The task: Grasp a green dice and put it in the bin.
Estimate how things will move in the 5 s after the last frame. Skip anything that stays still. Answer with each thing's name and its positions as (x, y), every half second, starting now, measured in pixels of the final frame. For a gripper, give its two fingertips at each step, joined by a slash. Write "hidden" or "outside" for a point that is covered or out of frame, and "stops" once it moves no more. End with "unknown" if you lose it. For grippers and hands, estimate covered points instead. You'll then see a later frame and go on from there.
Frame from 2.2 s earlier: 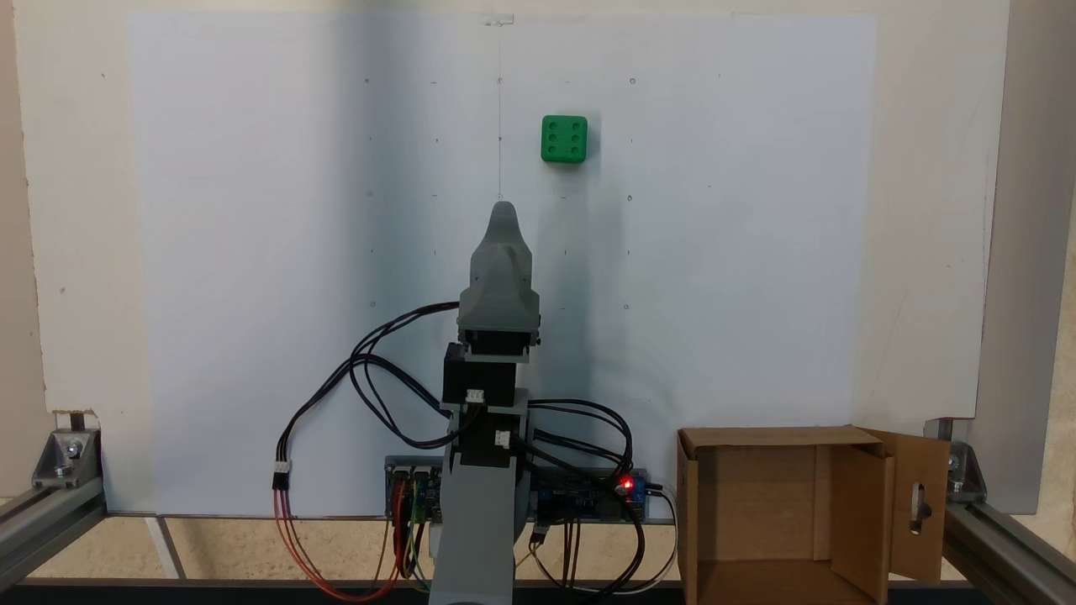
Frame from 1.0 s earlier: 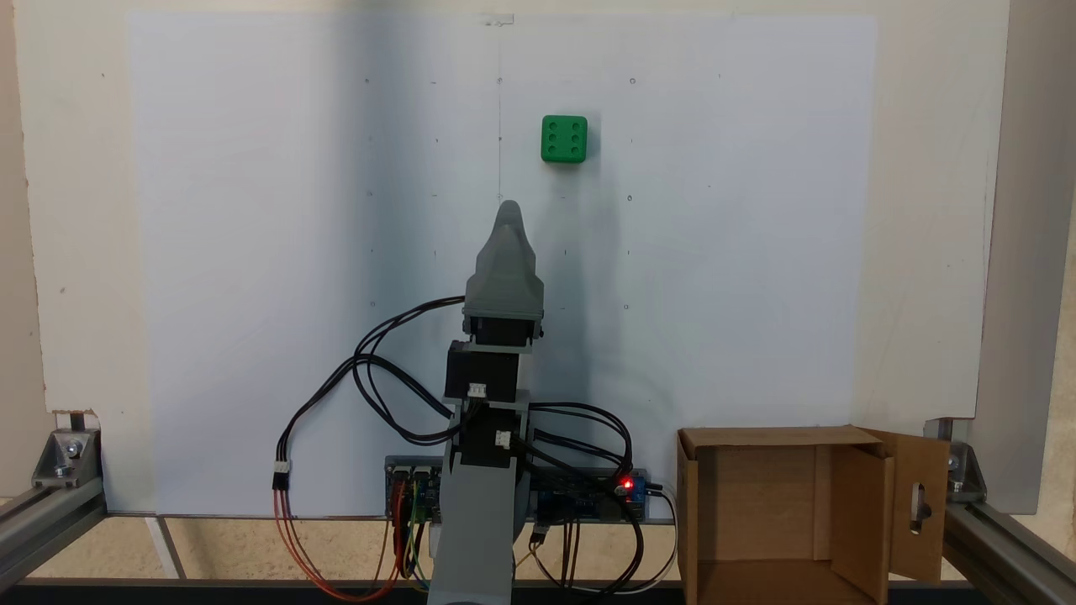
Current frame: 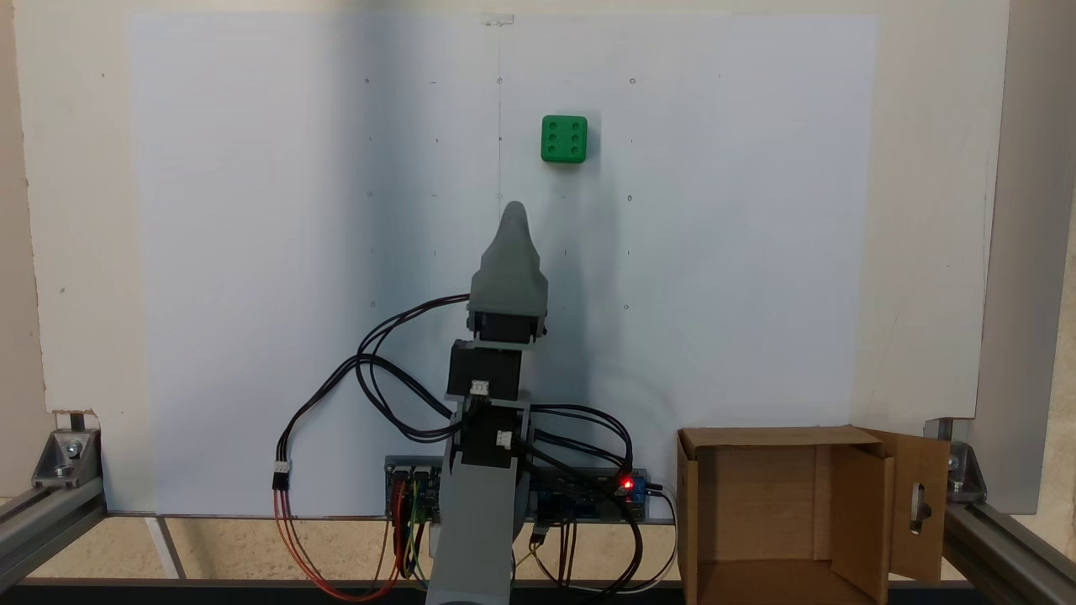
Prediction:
gripper: (500, 265)/(504, 234) (527, 147)/(525, 162) (540, 123)/(529, 186) (592, 73)/(570, 146) (582, 54)/(569, 130) (571, 53)/(563, 128) (573, 36)/(566, 110) (571, 41)/(565, 113) (566, 40)/(562, 110) (562, 53)/(559, 122) (567, 52)/(565, 119)

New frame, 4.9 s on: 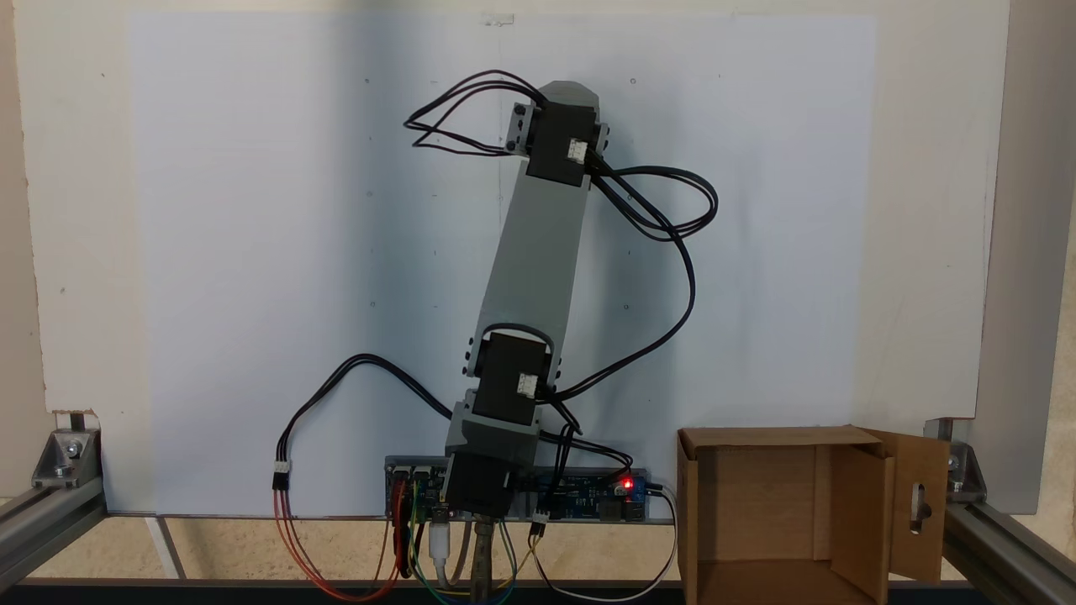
green dice: hidden hidden hidden hidden hidden (752, 474) (799, 500) hidden (782, 509) stops
gripper: (565, 53)/(563, 121) (571, 60)/(568, 119) (573, 86)/(571, 118) (577, 114)/(575, 152) (799, 303)/(768, 323) (844, 477)/(809, 485) (862, 512)/(825, 517) (888, 498)/(823, 509) (937, 303)/(861, 325) (685, 54)/(646, 105) (561, 136)/(551, 153)

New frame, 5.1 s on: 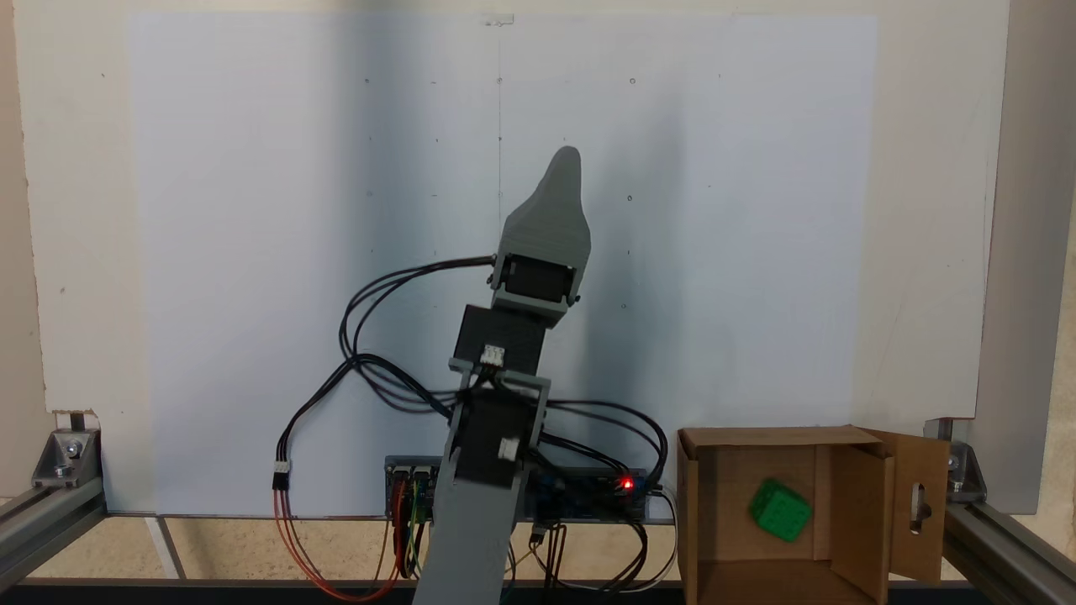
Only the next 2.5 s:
gripper: (560, 143)/(550, 157) (548, 195)/(543, 187) (488, 282)/(490, 234) (490, 290)/(491, 248) stops

